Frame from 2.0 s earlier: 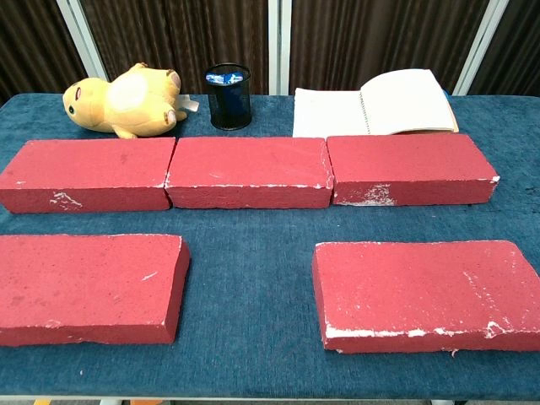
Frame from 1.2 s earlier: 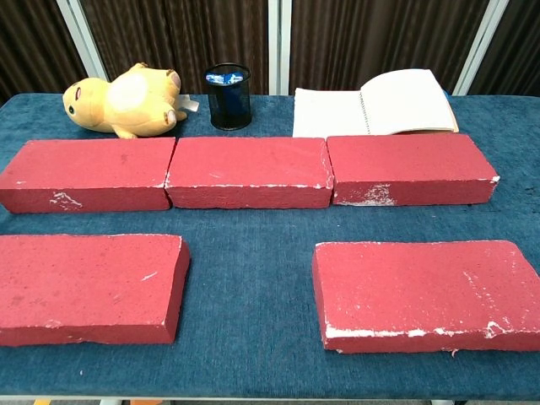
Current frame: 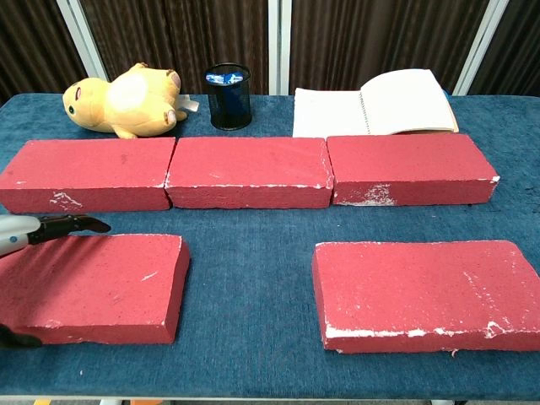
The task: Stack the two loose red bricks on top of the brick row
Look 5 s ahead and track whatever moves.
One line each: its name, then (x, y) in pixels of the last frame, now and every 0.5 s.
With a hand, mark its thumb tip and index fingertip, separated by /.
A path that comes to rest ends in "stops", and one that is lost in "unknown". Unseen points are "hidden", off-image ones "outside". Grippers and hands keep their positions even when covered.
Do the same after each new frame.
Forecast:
red brick: (79, 289) (78, 286) (78, 286) (78, 287) (81, 248) (96, 153) (133, 135) (143, 146) (146, 148) stops
left robot hand: (40, 343)/(110, 229) (43, 332)/(107, 224) (36, 334)/(104, 227) (35, 335)/(103, 228) (37, 296)/(102, 187) (65, 191)/(116, 99) (116, 162)/(157, 91) (127, 170)/(167, 106) (132, 171)/(170, 109) stops

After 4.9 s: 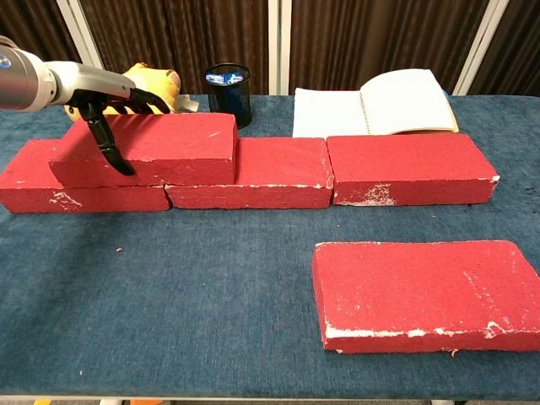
left robot hand: (133, 173)/(170, 112) (135, 174)/(173, 112) (137, 173)/(175, 112) (139, 174)/(176, 113) (139, 174)/(176, 113) (140, 174)/(178, 113) (142, 171)/(179, 110) (143, 164)/(182, 104) (80, 108)/(119, 26) outside outside

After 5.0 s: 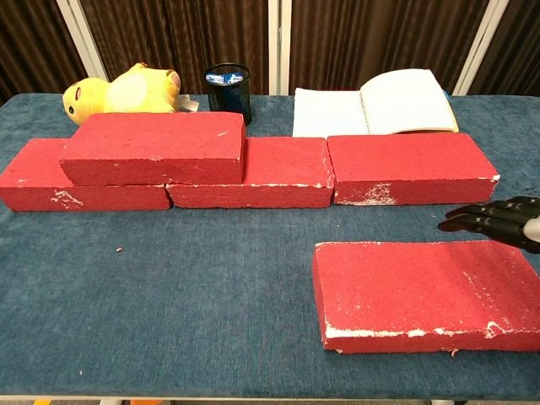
red brick with chipped white edge: (434, 296) (433, 295) (429, 292) (427, 289) (427, 291) (435, 248) (410, 132) (375, 94) (348, 123) (338, 133) (333, 143)
right robot hand: (538, 346)/(439, 227) (493, 345)/(409, 230) (457, 342)/(387, 230) (447, 343)/(380, 232) (446, 343)/(379, 229) (457, 302)/(389, 184) (432, 181)/(370, 71) (391, 128)/(333, 49) (362, 154)/(312, 80) (353, 162)/(305, 92) (348, 171)/(300, 103)

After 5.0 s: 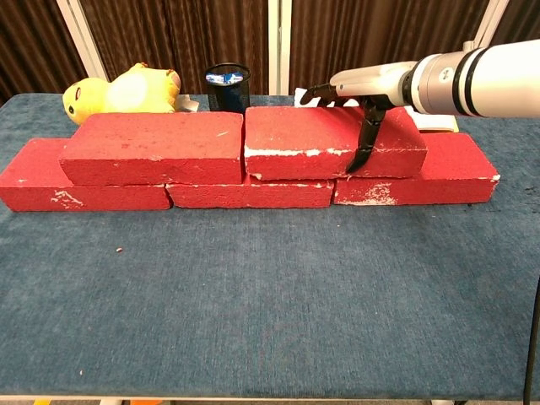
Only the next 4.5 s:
right robot hand: (348, 171)/(300, 103) (344, 172)/(299, 104) (344, 172)/(299, 105) (342, 174)/(297, 107) (338, 175)/(293, 109) (338, 176)/(293, 109) (338, 176)/(292, 107) (357, 154)/(307, 75) (384, 124)/(330, 30) outside

